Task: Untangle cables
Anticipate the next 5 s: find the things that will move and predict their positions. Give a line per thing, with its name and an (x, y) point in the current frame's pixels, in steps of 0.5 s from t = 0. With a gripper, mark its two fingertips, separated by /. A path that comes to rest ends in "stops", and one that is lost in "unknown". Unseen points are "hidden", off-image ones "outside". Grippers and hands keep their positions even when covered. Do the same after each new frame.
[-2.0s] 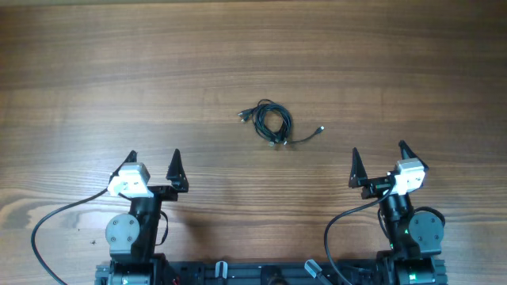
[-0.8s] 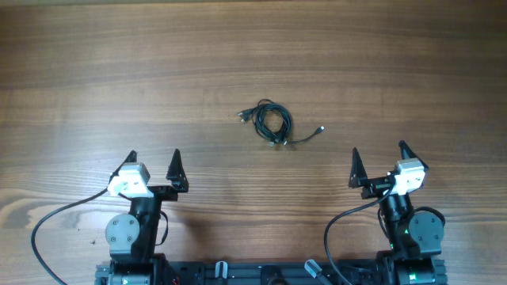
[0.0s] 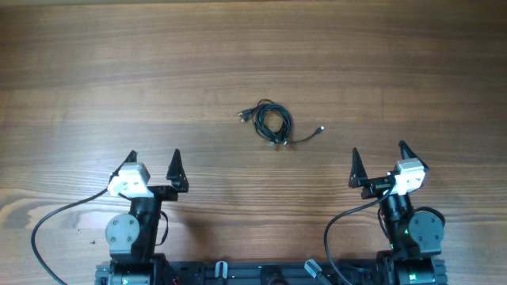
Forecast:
black cable bundle: (273, 123) (273, 123) (273, 123) (273, 123) (273, 123) (273, 123) (276, 125) (289, 134) (298, 136) (291, 127) (287, 123)
robot's left gripper: (135, 152)/(176, 150) (138, 157)/(177, 154) (139, 141)/(178, 134) (156, 109)/(192, 103) (207, 97)/(242, 94) (250, 117)/(274, 117) (262, 125)/(270, 126) (280, 121)/(280, 121) (289, 129)/(289, 129) (282, 124)/(283, 124) (278, 120)/(278, 120)
robot's right gripper: (355, 149)/(399, 142) (355, 150)/(398, 144) (354, 137)/(396, 135) (351, 126)/(392, 124) (348, 122)/(389, 120) (348, 121)/(388, 121) (348, 121)/(388, 121) (333, 125)/(366, 125) (321, 140)/(327, 141) (308, 131)/(316, 132) (298, 126)/(302, 126)

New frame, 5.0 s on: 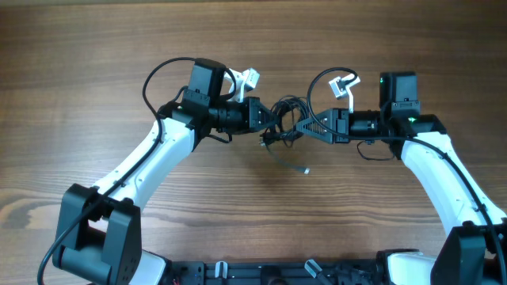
black cable bundle: (287, 123) (295, 127) (292, 136) (290, 133) (289, 135) (316, 151) (300, 136) (291, 130) (286, 131) (281, 131) (269, 119)
robot's left gripper: (278, 120)/(278, 120) (286, 122)/(286, 122) (279, 132)/(279, 132) (279, 122)/(279, 122) (280, 115)/(280, 115) (251, 128)/(272, 123) (276, 128)/(294, 126) (283, 135)/(298, 124) (294, 131)/(299, 127) (258, 131)/(258, 131) (264, 121)/(264, 121)
robot's right gripper: (298, 126)/(302, 126) (304, 130)/(307, 131) (323, 135)/(336, 141) (301, 110)/(308, 118) (292, 129)/(294, 130) (321, 136)/(322, 137) (304, 122)/(304, 122) (296, 114)/(296, 115) (296, 115)/(296, 115) (322, 133)/(327, 136) (295, 122)/(299, 124)

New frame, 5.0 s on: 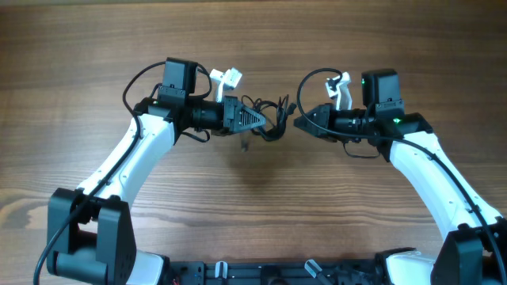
black cable bundle: (269, 119) (278, 127) (280, 132) (278, 136) (282, 140) (289, 143) (282, 139) (280, 143) (278, 145) (268, 146) (277, 146)
robot's left gripper: (264, 121)/(264, 121) (276, 128)/(276, 127) (264, 141)/(265, 141) (246, 134)/(246, 134) (265, 125)/(265, 125) (265, 130)/(266, 130) (246, 137)/(262, 135) (261, 126)/(275, 128) (251, 132)/(270, 135) (260, 121)/(261, 121) (237, 97)/(237, 97)
robot's right gripper: (295, 122)/(299, 124) (285, 121)/(290, 123) (308, 134)/(309, 134) (337, 128)/(354, 134) (290, 125)/(300, 126) (299, 138)/(299, 138) (294, 119)/(294, 119) (279, 121)/(280, 121) (278, 122)/(278, 122) (275, 130)/(275, 130) (323, 137)/(325, 137)

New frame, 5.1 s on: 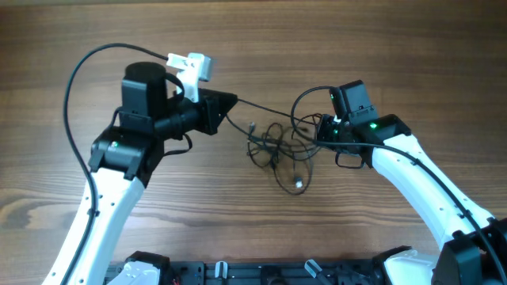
black cable bundle: (280, 146) (277, 131) (265, 137) (261, 146) (263, 149) (265, 152) (257, 158) (254, 161) (253, 162) (255, 161) (256, 154)
robot's left gripper: (232, 95)/(232, 95) (124, 68)/(124, 68) (180, 94)/(199, 85) (241, 115)/(263, 114) (251, 107)/(251, 107) (171, 74)/(171, 73) (219, 101)/(225, 99) (217, 129)/(231, 125) (211, 145)/(229, 140) (229, 157)/(248, 155) (248, 163)/(267, 161)
robot's right gripper: (327, 135)/(328, 136) (360, 123)/(360, 123) (291, 107)/(293, 107) (285, 113)/(285, 113) (290, 121)/(290, 121) (334, 132)/(335, 132) (284, 120)/(291, 118) (297, 147)/(314, 145) (313, 173)/(333, 176) (312, 164)/(313, 164) (297, 125)/(297, 125)

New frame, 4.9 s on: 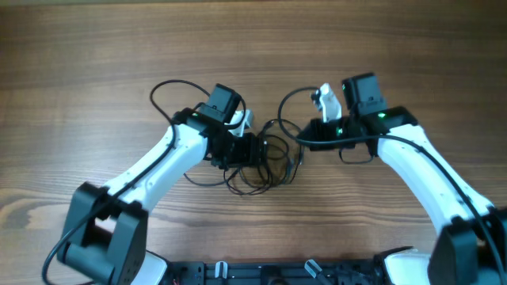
black cable bundle: (253, 158) (267, 139) (280, 142) (299, 153) (302, 157) (302, 162) (301, 165) (300, 165) (298, 165) (292, 159) (284, 151)
robot's left gripper: (245, 162)/(265, 160) (245, 161)/(265, 160) (243, 166)/(262, 164) (238, 167)/(257, 166) (226, 162)/(245, 160) (229, 160)/(249, 157) (229, 159)/(249, 157) (229, 160)/(249, 157) (242, 156)/(261, 152) (242, 160)/(261, 156) (254, 143)/(269, 138)
robot's right gripper: (298, 141)/(298, 141) (308, 66)/(308, 66) (448, 29)/(448, 29) outside (435, 115)/(458, 137) (365, 156)/(382, 166) (353, 151)/(367, 160) (343, 141)/(354, 148) (321, 170)/(332, 176) (307, 174)/(310, 174) (276, 116)/(276, 116)

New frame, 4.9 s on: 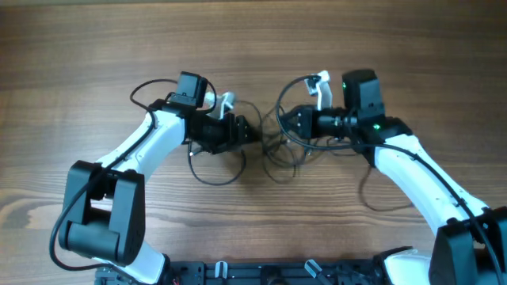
black cable bundle: (285, 151) (281, 150) (257, 149) (256, 146) (254, 144) (253, 142) (253, 144) (283, 132) (318, 145) (318, 132) (303, 145)
robot's left gripper: (241, 146)/(258, 140) (271, 146)/(283, 146) (251, 128)/(252, 128) (243, 98)/(244, 98) (243, 83)/(244, 84) (239, 81)/(239, 81) (236, 89)/(236, 89) (193, 111)/(193, 111) (176, 110)/(176, 110) (224, 109)/(246, 106) (275, 125)/(296, 129)
robot's right gripper: (280, 119)/(280, 119) (272, 106)/(272, 107) (276, 127)/(300, 134) (277, 150)/(296, 156) (277, 158)/(292, 168) (283, 150)/(293, 165) (287, 152)/(287, 152) (361, 118)/(361, 118) (441, 124)/(442, 124) (393, 73)/(393, 73) (326, 88)/(326, 89)

